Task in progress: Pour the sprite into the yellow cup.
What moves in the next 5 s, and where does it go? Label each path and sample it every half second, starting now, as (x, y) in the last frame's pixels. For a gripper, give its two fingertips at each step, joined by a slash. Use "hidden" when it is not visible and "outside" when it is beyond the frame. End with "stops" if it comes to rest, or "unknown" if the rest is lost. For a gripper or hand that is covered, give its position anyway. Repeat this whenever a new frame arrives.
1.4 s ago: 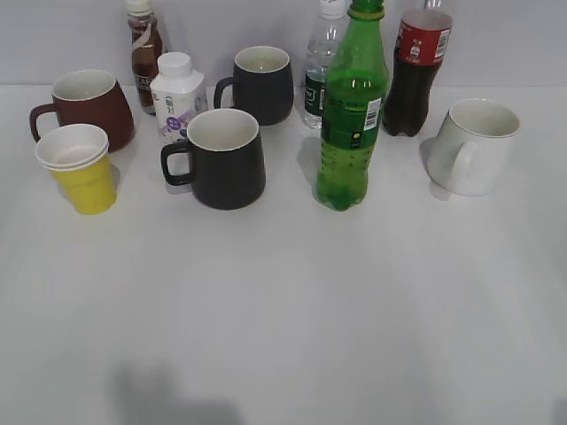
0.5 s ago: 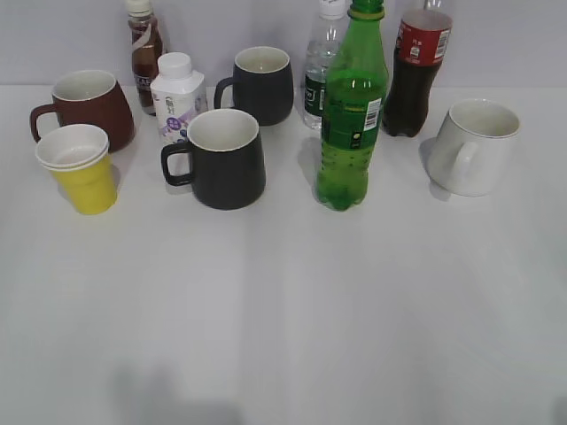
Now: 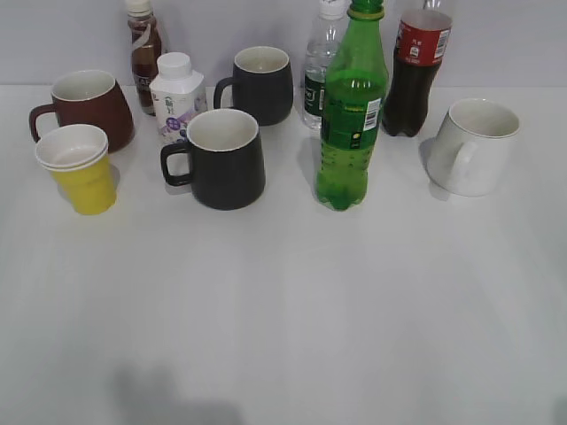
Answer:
yellow paper cup: (79, 168) (79, 168) (79, 168) (79, 168) (79, 168) (78, 167) (78, 168) (78, 173) (79, 177) (107, 198) (140, 208)
robot's left gripper: outside outside outside outside outside/(50, 181) (56, 193)/(106, 204) (78, 171)/(124, 179) (88, 164)/(120, 170) (81, 173)/(114, 182) (126, 195)/(153, 214) (156, 213)/(178, 238)
robot's right gripper: outside outside outside (490, 162)/(550, 134) (454, 154)/(511, 137) (453, 135)/(511, 121) (444, 128)/(501, 114) (405, 137)/(458, 119) (350, 135)/(398, 117) (326, 151)/(369, 137) (312, 137)/(342, 128)

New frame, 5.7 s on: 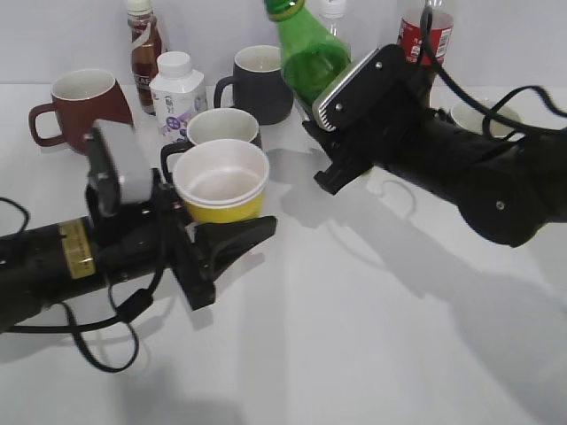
yellow paper cup: (222, 197) (228, 203) (221, 193) (227, 203) (226, 203) (226, 219) (227, 228) (228, 232) stops
green Sprite bottle: (326, 82) (312, 92) (322, 99) (319, 112) (319, 115) (318, 119) (318, 121) stops
robot's left gripper: (248, 195)/(268, 224) (251, 202)/(271, 229) (241, 192)/(263, 218) (248, 202)/(267, 229) (245, 198)/(265, 227) (242, 216)/(260, 246) (242, 225)/(260, 256) (244, 228)/(261, 260) stops
robot's right gripper: (311, 124)/(336, 98) (322, 113)/(336, 77) (336, 112)/(345, 75) (334, 114)/(338, 77) (334, 114)/(337, 77) stops

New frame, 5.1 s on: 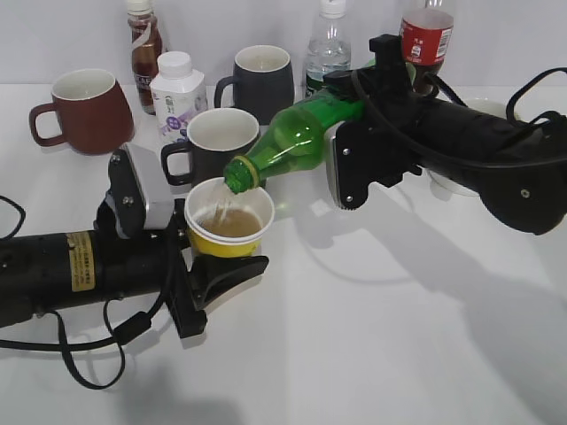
yellow paper cup: (228, 235) (228, 234) (220, 207) (178, 146) (104, 103) (64, 116) (86, 148) (95, 157) stops
green Sprite bottle: (318, 126) (318, 122) (320, 95) (335, 63) (351, 63) (357, 74) (356, 79) (355, 77) (352, 87) (349, 101) (349, 103)
robot's left gripper: (244, 230)/(261, 263) (244, 230)/(260, 262) (239, 205)/(259, 233) (206, 145)/(233, 167) (115, 104)/(147, 115) (74, 119)/(106, 127) (99, 159)/(128, 166) (105, 157)/(139, 165) (96, 175)/(138, 185) (72, 187)/(117, 197) (40, 196)/(86, 198)
robot's right gripper: (337, 113)/(333, 78) (336, 114)/(334, 78) (324, 116)/(338, 80) (315, 99)/(342, 75) (315, 93)/(344, 76) (322, 114)/(351, 100) (323, 113)/(352, 100) (323, 113)/(352, 99) (313, 129)/(341, 117) (309, 135)/(348, 119) (327, 169)/(368, 156)

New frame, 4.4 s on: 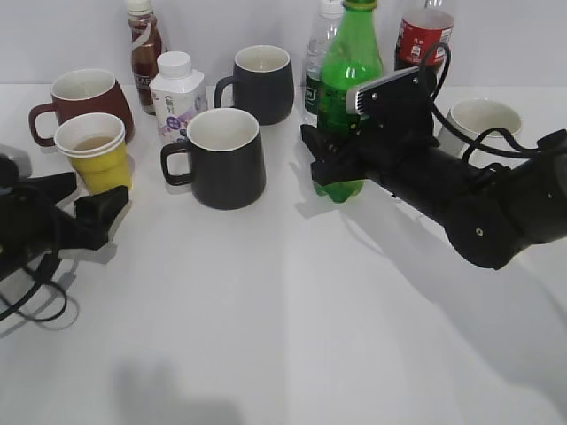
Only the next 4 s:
robot's left gripper: (77, 183)/(122, 193) (44, 194)/(90, 197) outside/(13, 228) outside outside outside outside outside outside
robot's right gripper: (308, 133)/(347, 116) (326, 161)/(367, 147) (378, 217)/(423, 203) (552, 330)/outside outside outside outside outside outside

